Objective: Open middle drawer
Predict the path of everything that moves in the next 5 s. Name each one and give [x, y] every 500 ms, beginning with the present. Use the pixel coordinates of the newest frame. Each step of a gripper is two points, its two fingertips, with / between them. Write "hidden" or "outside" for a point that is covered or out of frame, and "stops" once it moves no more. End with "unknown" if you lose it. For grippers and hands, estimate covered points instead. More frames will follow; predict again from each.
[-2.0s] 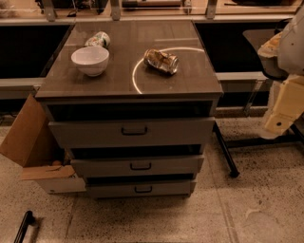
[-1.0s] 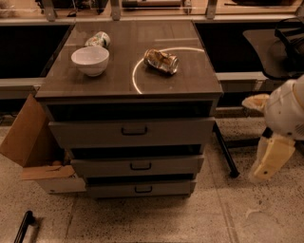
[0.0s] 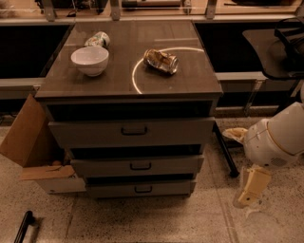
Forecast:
robot gripper: [224, 133]/[238, 205] [200, 150]/[217, 216] [192, 155]/[210, 220] [183, 161]/[197, 220] [176, 166]/[185, 218] [176, 162]/[186, 211] [176, 158]/[187, 204] [174, 154]/[184, 199] [172, 151]/[181, 194] [171, 152]/[178, 191] [169, 153]/[174, 189]

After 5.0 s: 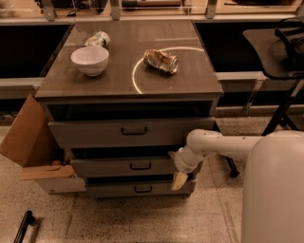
gray drawer with black handle: [138, 164] [137, 169] [137, 173] [137, 174] [137, 174] [137, 173] [137, 173] [137, 174] [137, 174] [137, 175] [137, 178]
robot gripper: [169, 153]/[174, 189] [169, 163]/[173, 186] [170, 173]/[171, 183] [169, 175]/[171, 185] [169, 174]/[171, 184] [169, 165]/[174, 192] [169, 157]/[177, 199] [168, 159]/[176, 201] [169, 166]/[175, 202] [169, 172]/[175, 203] [169, 182]/[173, 196]

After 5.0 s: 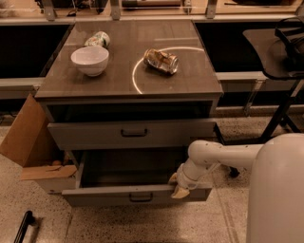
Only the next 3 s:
gray drawer with black handle: [137, 178] [137, 183] [137, 184] stops
robot gripper: [169, 182]/[173, 196] [172, 191]/[176, 205] [173, 193]/[176, 207] [173, 195]/[176, 209] [175, 189]/[180, 213] [178, 181]/[185, 218] [181, 172]/[191, 223]

